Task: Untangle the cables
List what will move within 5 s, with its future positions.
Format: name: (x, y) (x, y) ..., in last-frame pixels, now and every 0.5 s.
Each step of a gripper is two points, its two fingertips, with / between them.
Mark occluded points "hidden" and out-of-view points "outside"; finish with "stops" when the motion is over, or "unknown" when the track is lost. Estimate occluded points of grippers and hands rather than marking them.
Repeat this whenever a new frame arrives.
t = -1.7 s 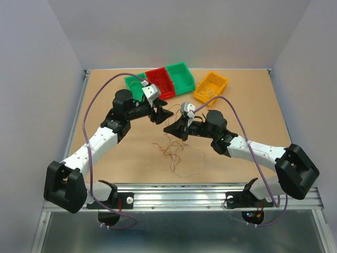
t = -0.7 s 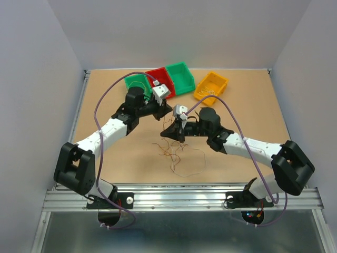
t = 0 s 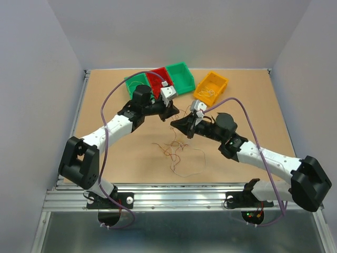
dark brown cable: (179, 116) (188, 116) (197, 115) (197, 112) (198, 106) (195, 112) (196, 112) (197, 104) (193, 95) (191, 86) (196, 77)
robot's left gripper: (178, 111)/(178, 111) (180, 108)/(180, 108) (181, 105)/(183, 107) (180, 102)/(182, 104) (180, 104)/(181, 106) (181, 104)/(182, 106) (186, 107)/(187, 109) (185, 108)/(187, 110) (186, 112)/(187, 114) (182, 115)/(183, 116) (162, 99)/(164, 101)
robot's right gripper: (169, 124)/(169, 124) (182, 116)/(182, 116) (195, 114)/(195, 114) (206, 109)/(206, 109) (211, 98)/(211, 98) (199, 108)/(199, 108) (209, 107)/(209, 107) (211, 91)/(211, 91) (206, 77)/(206, 77) (189, 84)/(189, 84) (185, 81)/(185, 81)

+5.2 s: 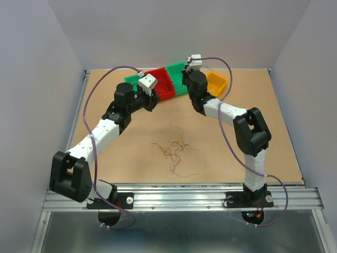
dark brown cable: (197, 73) (190, 73) (186, 78) (184, 83) (186, 86) (186, 88) stops
green bin: (180, 79) (180, 79) (180, 79) (181, 80) (183, 85) stops
robot's right gripper: (187, 68)/(187, 68) (182, 67)/(182, 67) (182, 70)/(182, 70) (182, 83)/(182, 83) (186, 92)/(186, 92) (182, 90)/(185, 89) (182, 79)/(182, 79) (182, 85)/(186, 84) (187, 88)/(193, 87) (186, 96)/(189, 95) (182, 85)/(182, 85)

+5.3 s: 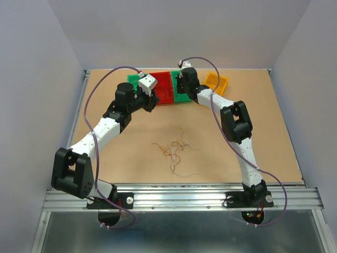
dark brown cable: (184, 90) (185, 90) (187, 92) (188, 94) (187, 95) (183, 97) (181, 99) (181, 99) (181, 99) (183, 97) (184, 91)
robot's left gripper: (158, 98)/(160, 99) (158, 98)/(160, 99) (158, 98)/(160, 99) (158, 98)/(160, 99) (158, 98)/(160, 99) (158, 99)/(163, 102) (166, 110)/(171, 115) (168, 105)/(175, 116) (171, 107)/(175, 117) (172, 112)/(172, 112) (184, 91)/(184, 91)
robot's right gripper: (178, 87)/(178, 87) (180, 89)/(181, 89) (182, 88)/(187, 87) (188, 84)/(197, 83) (194, 96)/(203, 94) (193, 110)/(199, 109) (194, 109)/(195, 109) (194, 109)/(195, 109) (194, 109)/(195, 109) (193, 109)/(193, 109) (188, 94)/(188, 94)

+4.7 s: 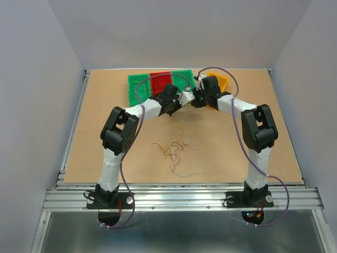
dark brown cable: (184, 96) (184, 87) (184, 87) (183, 87) (183, 87) (182, 87) (181, 86) (179, 86) (178, 84) stops
robot's left gripper: (174, 109)/(174, 109) (184, 90)/(184, 90) (181, 92)/(181, 92) (179, 88)/(179, 88) (177, 87)/(180, 89) (179, 87)/(179, 87) (179, 86)/(179, 86) (182, 87)/(182, 87) (180, 86)/(180, 86) (178, 79)/(178, 79) (179, 77)/(179, 78)
robot's right gripper: (191, 105)/(191, 105) (187, 91)/(187, 91) (189, 92)/(189, 92) (189, 88)/(189, 88) (188, 87)/(189, 87) (189, 88)/(189, 88) (187, 88)/(187, 88) (184, 88)/(185, 89) (187, 89)/(190, 90) (189, 87)/(194, 88) (190, 86)/(195, 87)

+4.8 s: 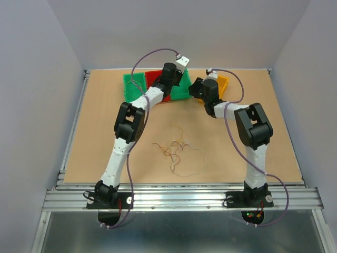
dark brown cable: (177, 82) (177, 82) (177, 82) (176, 82) (176, 82) (176, 82) (176, 82) (177, 85) (178, 87) (182, 89) (184, 90)
red bin: (157, 86) (157, 86) (156, 86) (156, 86) (156, 86) (156, 86) (156, 86) (156, 87) (157, 88) (161, 89) (164, 90)
green bin: (179, 84) (179, 84) (179, 84) (179, 84) (179, 84) (179, 84) (178, 84) (178, 85) (179, 87) (183, 89) (186, 90)
robot's left gripper: (179, 76)/(179, 76) (178, 79)/(180, 81) (176, 82)/(181, 86) (173, 82)/(180, 87) (151, 85)/(159, 90) (140, 90)/(150, 95) (142, 92)/(151, 97) (143, 93)/(151, 97) (143, 95)/(152, 99) (141, 95)/(149, 99) (121, 90)/(131, 92)
robot's right gripper: (190, 87)/(195, 88) (191, 85)/(196, 86) (193, 86)/(198, 87) (192, 87)/(198, 88) (182, 80)/(191, 79) (176, 76)/(176, 76) (174, 76)/(174, 76) (174, 81)/(174, 81) (178, 86)/(178, 86) (188, 88)/(188, 88) (187, 88)/(187, 88)

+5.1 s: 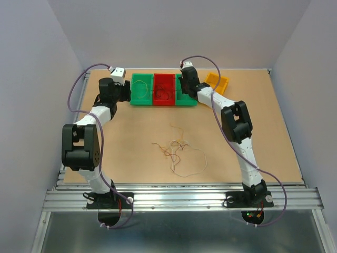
robot's left gripper: (121, 90)/(131, 92) (126, 91)/(134, 93) (129, 94)/(135, 95) (127, 91)/(134, 93) (127, 90)/(134, 92) (127, 90)/(134, 92) (127, 91)/(134, 92) (126, 92)/(134, 94) (148, 95)/(160, 105) (169, 118)/(175, 131) (174, 121)/(177, 128)
robot's right gripper: (186, 87)/(186, 87) (183, 87)/(183, 87) (183, 93)/(183, 93) (189, 82)/(189, 82) (184, 81)/(184, 81) (180, 87)/(180, 87) (178, 94)/(178, 94) (183, 92)/(183, 92) (184, 81)/(193, 80) (196, 98)/(209, 95) (201, 98)/(214, 95)

